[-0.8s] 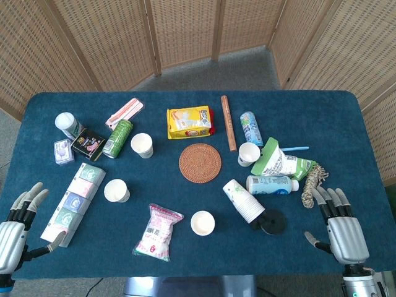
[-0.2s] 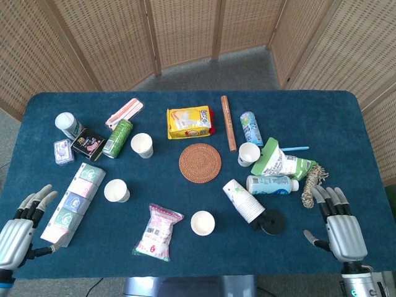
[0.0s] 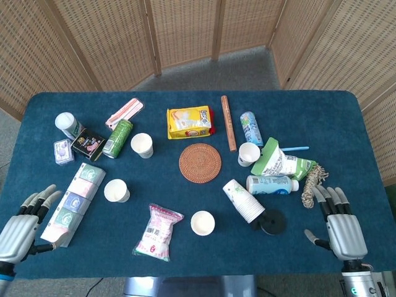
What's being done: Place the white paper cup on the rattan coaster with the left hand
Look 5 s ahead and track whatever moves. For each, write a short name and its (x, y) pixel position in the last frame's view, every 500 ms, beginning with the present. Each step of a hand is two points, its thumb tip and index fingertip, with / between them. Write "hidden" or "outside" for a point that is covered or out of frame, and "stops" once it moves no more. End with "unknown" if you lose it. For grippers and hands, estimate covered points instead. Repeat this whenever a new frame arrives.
white paper cup: (117, 191) (117, 191) (117, 191) (117, 191) (117, 191) (117, 188) (136, 170) (161, 158) (184, 154) (199, 155) (203, 155)
left robot hand: (68, 235)/(61, 192) (84, 217)/(82, 179) (104, 205)/(103, 170) (110, 206)/(114, 175) (116, 206)/(122, 179) (117, 199)/(123, 175) (135, 180)/(142, 157) (160, 168)/(168, 145) (183, 163)/(191, 142) (199, 163)/(206, 142) (203, 164)/(211, 138)
right robot hand: (305, 230)/(313, 188) (308, 228)/(316, 187) (312, 228)/(321, 187) (312, 228)/(322, 187) (313, 228)/(323, 187) (313, 229)/(323, 188) (314, 231)/(325, 190) (320, 235)/(333, 193) (330, 238)/(345, 196) (338, 240)/(356, 199) (342, 241)/(361, 200)

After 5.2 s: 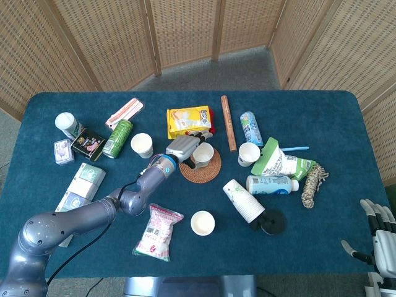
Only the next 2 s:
left robot hand: (203, 163)/(212, 134) (197, 166)/(207, 135) (161, 171)/(167, 133) (85, 201)/(79, 161) (49, 223)/(38, 184)
right robot hand: (342, 241)/(361, 200) (340, 238)/(358, 197) (334, 231)/(350, 190) (324, 228)/(338, 187) (320, 231)/(332, 190)

